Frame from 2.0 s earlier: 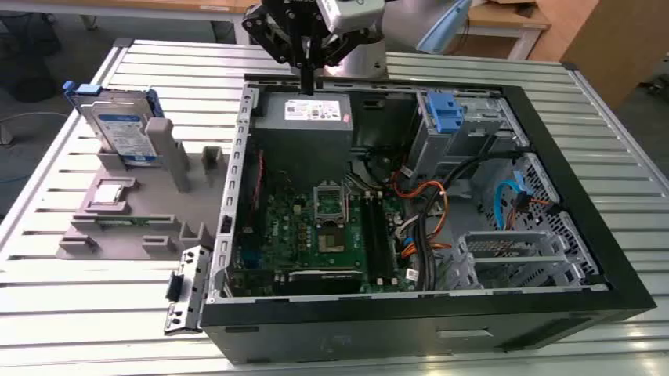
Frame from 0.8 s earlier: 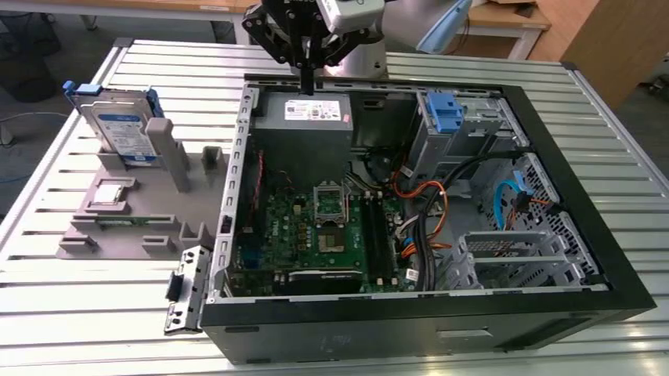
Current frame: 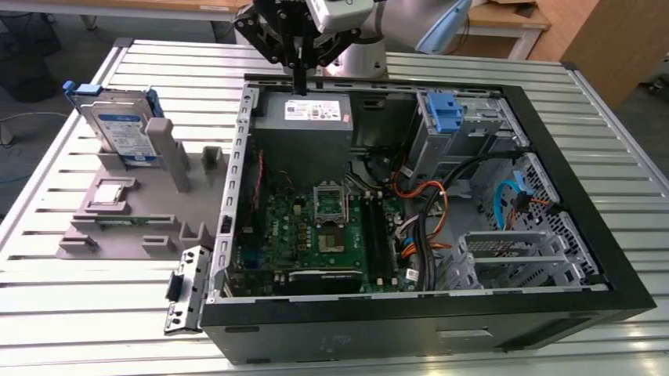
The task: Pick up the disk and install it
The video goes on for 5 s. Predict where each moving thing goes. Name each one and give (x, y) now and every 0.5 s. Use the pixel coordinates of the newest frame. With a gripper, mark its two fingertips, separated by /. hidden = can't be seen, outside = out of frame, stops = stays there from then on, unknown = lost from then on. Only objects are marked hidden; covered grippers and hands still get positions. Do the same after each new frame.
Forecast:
gripper: (302, 91)/(302, 91) (297, 91)/(297, 91) (294, 91)/(294, 91) (293, 91)/(293, 91) (292, 91)/(292, 91) (291, 91)/(291, 91) (290, 91)/(290, 91) (286, 91)/(286, 91) (280, 91)/(280, 91) stops

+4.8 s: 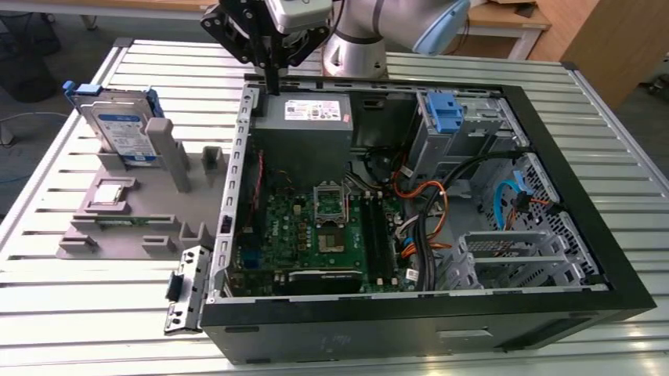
gripper: (276, 91)/(276, 91) (275, 91)/(275, 91) (274, 91)/(274, 91) (273, 91)/(273, 91) (272, 91)/(272, 91) (268, 91)/(268, 91) (265, 91)/(265, 91) (263, 91)/(263, 91) (260, 91)/(260, 91) stops

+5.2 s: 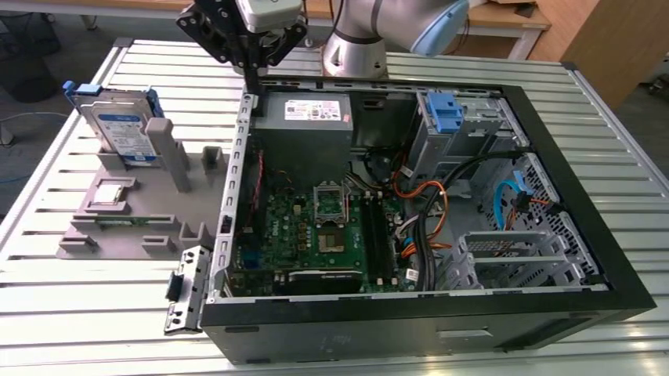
gripper: (257, 91)/(257, 91) (256, 91)/(256, 91) (255, 91)/(255, 91) (253, 91)/(253, 91) (250, 91)/(249, 91) (249, 91)/(248, 91) (247, 91)/(247, 91) (245, 91)/(244, 91) (244, 91)/(244, 91) (243, 91)/(243, 91) (239, 91)/(239, 91)

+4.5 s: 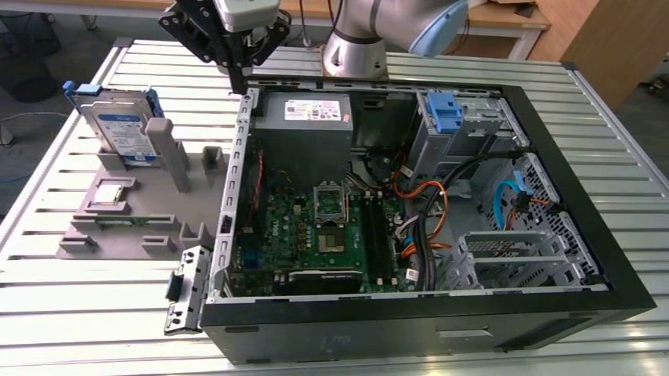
gripper: (243, 91)/(243, 91) (239, 91)/(239, 91) (234, 91)/(234, 91) (228, 91)/(227, 91) (219, 91)/(219, 91) (206, 92)/(206, 92) (193, 93)/(193, 93) (181, 93)/(181, 93) (172, 93)/(171, 93) (164, 92)/(163, 92) (156, 88)/(156, 88)

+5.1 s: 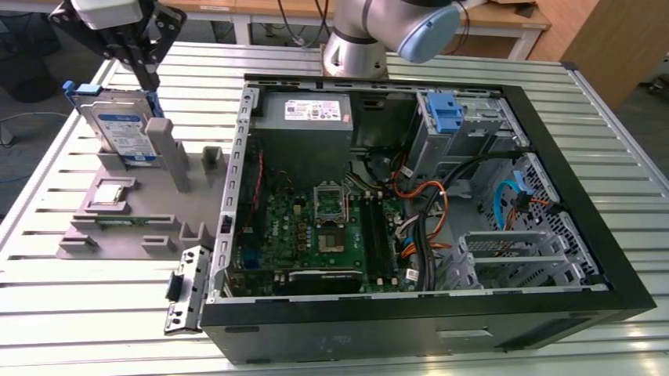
gripper: (154, 88)/(154, 88) (148, 84)/(147, 84) (141, 81)/(141, 81) (138, 78)/(138, 78) (132, 76)/(132, 76) (123, 76)/(123, 76) (119, 81)/(119, 81) (113, 84)/(112, 84) stops

